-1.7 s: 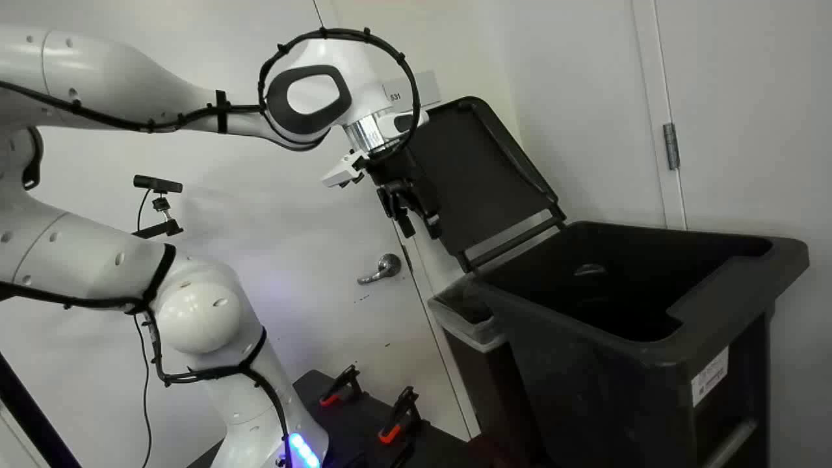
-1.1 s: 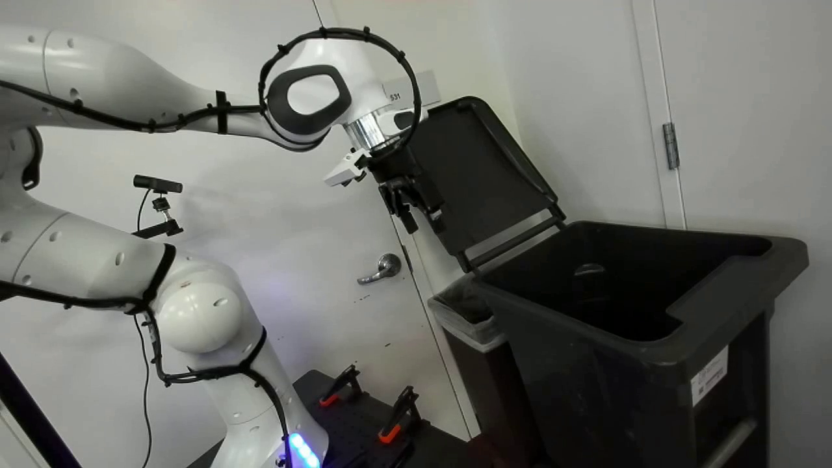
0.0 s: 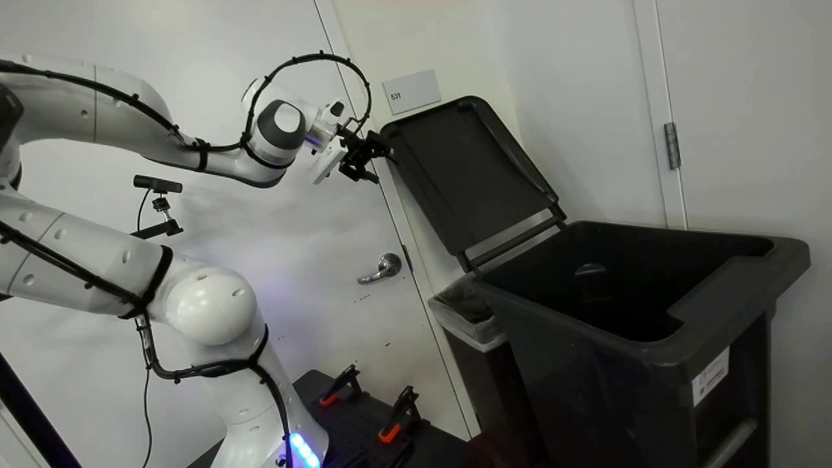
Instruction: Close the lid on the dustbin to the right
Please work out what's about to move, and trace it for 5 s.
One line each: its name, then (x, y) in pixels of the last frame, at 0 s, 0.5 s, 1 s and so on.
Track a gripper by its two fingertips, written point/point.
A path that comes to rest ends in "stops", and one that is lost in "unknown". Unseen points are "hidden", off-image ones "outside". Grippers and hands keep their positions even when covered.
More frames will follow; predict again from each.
gripper: (399, 161)/(379, 179) (397, 159)/(378, 178) (390, 155)/(375, 174) (394, 152)/(380, 171) (393, 155)/(380, 175) (398, 160)/(387, 178) (408, 158)/(398, 175) (412, 155)/(402, 171) (409, 157)/(404, 165) (404, 156)/(402, 158) (410, 141)/(408, 143)

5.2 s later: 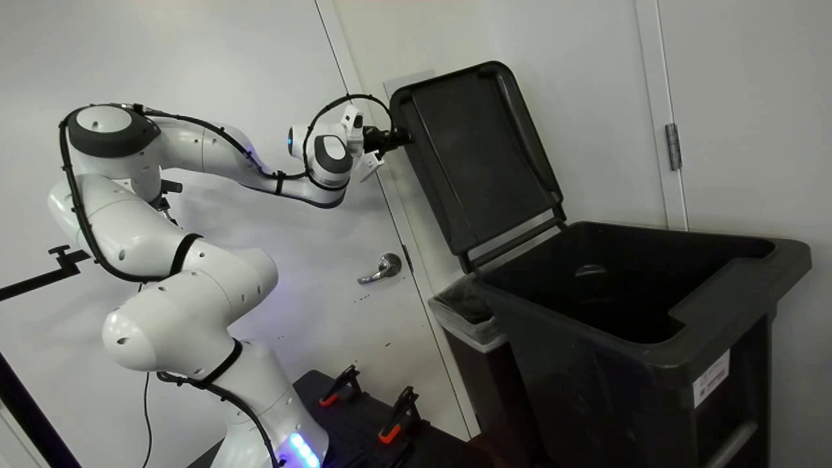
black dustbin lid: (477, 159) (483, 150) (489, 146) (492, 145) (510, 140) (527, 139) (541, 144) (548, 146) (561, 153) (593, 187) (617, 230)
gripper: (414, 137)/(412, 139) (423, 131)/(420, 132) (430, 129)/(428, 130) (432, 128)/(430, 129) (452, 127)/(450, 127) (469, 134)/(466, 133) (483, 145)/(481, 143) (485, 148)/(482, 146) (499, 159)/(496, 156) (537, 204)/(534, 200) (569, 262)/(568, 256)

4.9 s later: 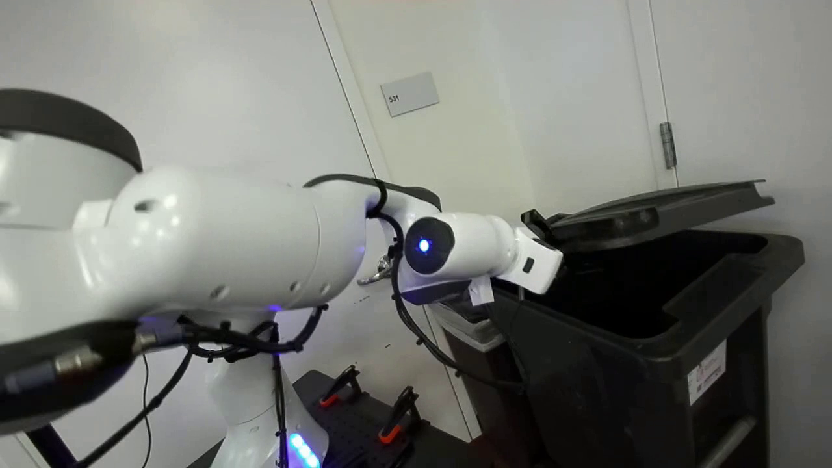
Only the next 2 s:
black dustbin lid: (614, 224) (626, 247) (631, 258) (633, 265) (633, 266)
gripper: (564, 250)/(562, 245) (578, 281)/(576, 275) (553, 310)/(553, 286) (500, 303)/(501, 265) (477, 276)/(477, 242)

